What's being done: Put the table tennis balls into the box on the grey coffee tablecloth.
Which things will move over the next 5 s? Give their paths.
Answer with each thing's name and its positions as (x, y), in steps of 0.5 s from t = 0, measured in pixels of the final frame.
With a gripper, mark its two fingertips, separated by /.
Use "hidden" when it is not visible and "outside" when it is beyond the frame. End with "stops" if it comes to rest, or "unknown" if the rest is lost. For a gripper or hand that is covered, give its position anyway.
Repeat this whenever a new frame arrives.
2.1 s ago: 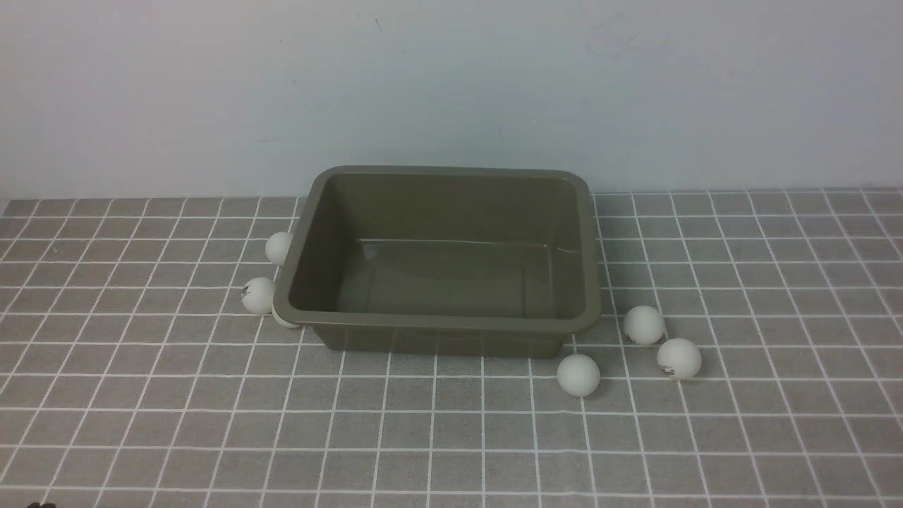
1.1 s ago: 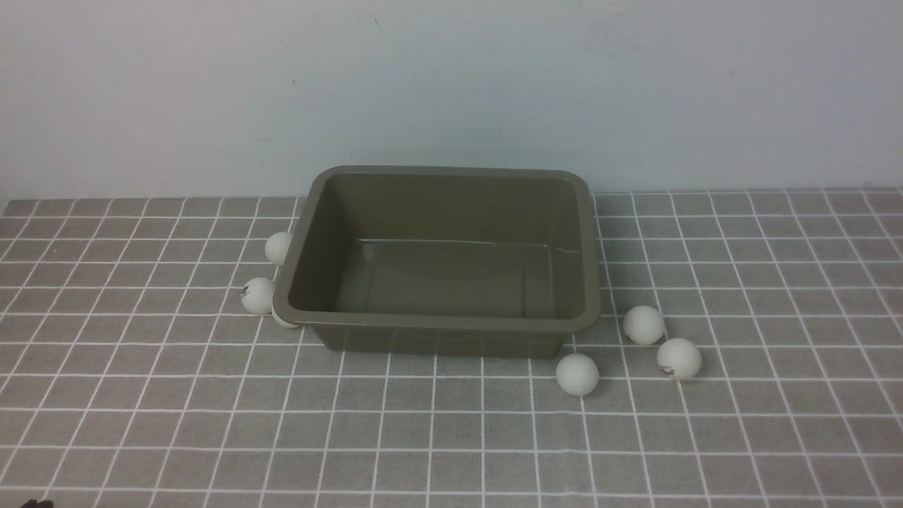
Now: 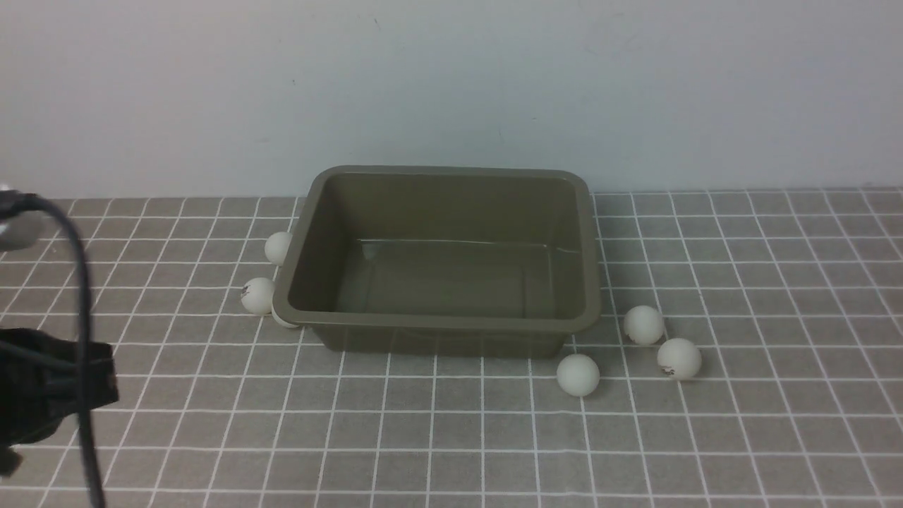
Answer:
olive plastic box: (439, 261) (439, 261) (439, 261) (439, 261) (439, 261) (439, 261) (439, 261) (439, 261) (449, 262) (458, 263) (469, 264)
white table tennis ball: (679, 358) (682, 360) (686, 361) (690, 363) (612, 332) (533, 301) (531, 267) (539, 262) (536, 264) (532, 266) (526, 268)
white table tennis ball: (643, 325) (643, 325) (643, 325) (643, 325) (643, 325) (643, 325) (643, 325) (646, 326) (566, 313) (486, 300) (441, 296)
white table tennis ball: (258, 295) (258, 295) (258, 295) (258, 295) (258, 295) (258, 295) hidden (385, 303) (383, 313) (381, 322) (383, 321)
white table tennis ball: (289, 310) (289, 310) (289, 310) (289, 310) (293, 315) (298, 319) (296, 327) (296, 327) (297, 327) (298, 327) (293, 300)
robot's left gripper: (96, 360)/(96, 360) (180, 347)/(180, 347) (170, 303)/(170, 303) (204, 313)/(238, 311) (225, 287)/(260, 284) (252, 302)/(282, 300) (232, 188)/(265, 189) (344, 252)/(397, 262) (141, 209)/(141, 209) (232, 317)/(254, 318) (278, 311)/(323, 318)
robot's right gripper: outside (799, 314)/(808, 314) (695, 332)/(740, 327) (669, 370)/(704, 364) (572, 234)/(606, 226) (557, 231)/(602, 218) (723, 280)/(729, 280) (628, 322)/(682, 320) (622, 239)/(657, 238) (494, 231)/(547, 221) (515, 207)/(572, 189)

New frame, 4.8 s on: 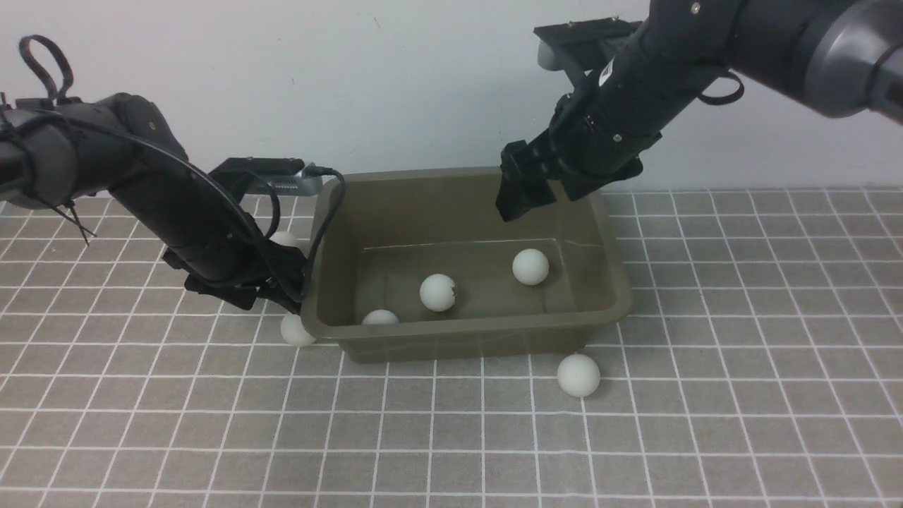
olive plastic box: (464, 264) (476, 263) (487, 262) (487, 262) (490, 262) (489, 262) (488, 262) (480, 262) (437, 251) (418, 246) (418, 246)
white table tennis ball: (531, 267) (519, 270) (508, 272) (492, 284) (514, 306) (517, 290) (521, 274) (519, 259) (482, 251) (446, 248) (425, 250)
white table tennis ball: (437, 292) (445, 303) (453, 313) (473, 309) (480, 323) (499, 321) (519, 318) (531, 315) (499, 303) (466, 295) (451, 297)
white table tennis ball: (380, 327) (387, 310) (395, 294) (388, 292) (388, 274) (388, 298) (388, 322) (385, 341) (361, 330) (348, 324) (347, 326)
white table tennis ball: (299, 327) (283, 260) (267, 192) (406, 272) (494, 275) (491, 277) (488, 278) (484, 280) (453, 271) (412, 261) (385, 257)
white table tennis ball: (282, 248) (282, 248) (282, 248) (282, 248) (282, 248) (324, 236) (366, 223) (388, 227) (339, 250) (320, 244) (320, 243)
robot's left gripper: (259, 303)/(304, 309) (288, 326)/(320, 331) (265, 196)/(297, 198) (387, 247)/(426, 259) (227, 192)/(229, 192) (260, 240)/(300, 243) (279, 147)/(311, 148) (383, 228)/(412, 236) (287, 178)/(329, 194) (272, 104)/(272, 104) (204, 187)/(204, 187)
robot's right gripper: (506, 208)/(565, 191) (526, 214)/(580, 196) (670, 150)/(683, 146) (699, 253)/(699, 253) (697, 264)/(697, 264) (688, 264)/(688, 264) (716, 283)/(716, 283) (726, 280)/(726, 280) (702, 286)/(703, 286) (578, 355)/(620, 343) (559, 350)/(592, 338)

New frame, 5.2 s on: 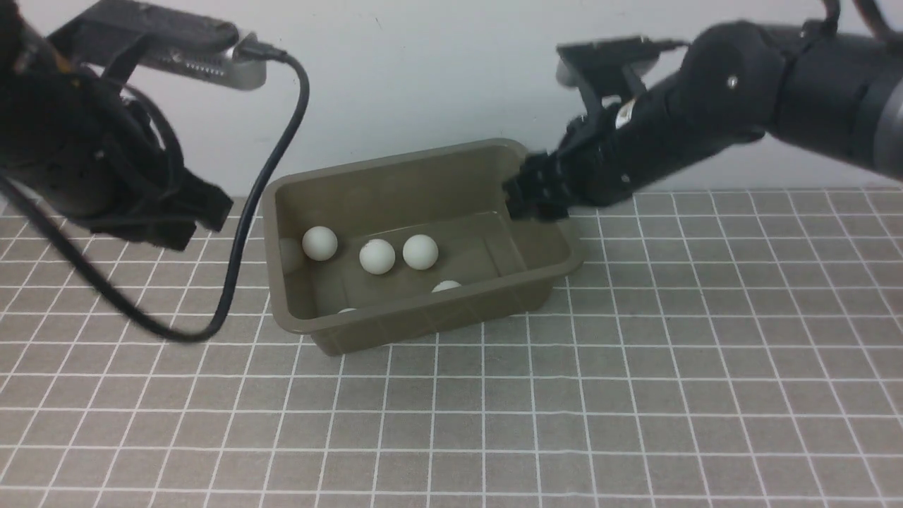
white table tennis ball: (447, 298) (450, 296) (456, 294) (462, 294) stops
white table tennis ball: (377, 255) (386, 266) (407, 284) (424, 300) (426, 306) (419, 307) (406, 309) (391, 311) stops
white table tennis ball: hidden (476, 218) (455, 246) (448, 240) stops
robot's left gripper: (179, 235)/(179, 235) (160, 319)/(160, 319) (161, 318)/(161, 318) (204, 294)/(204, 294) (131, 293)/(131, 293) outside outside outside stops
robot's right gripper: (519, 211)/(554, 203) (485, 177)/(522, 165) outside outside outside outside outside outside outside outside outside

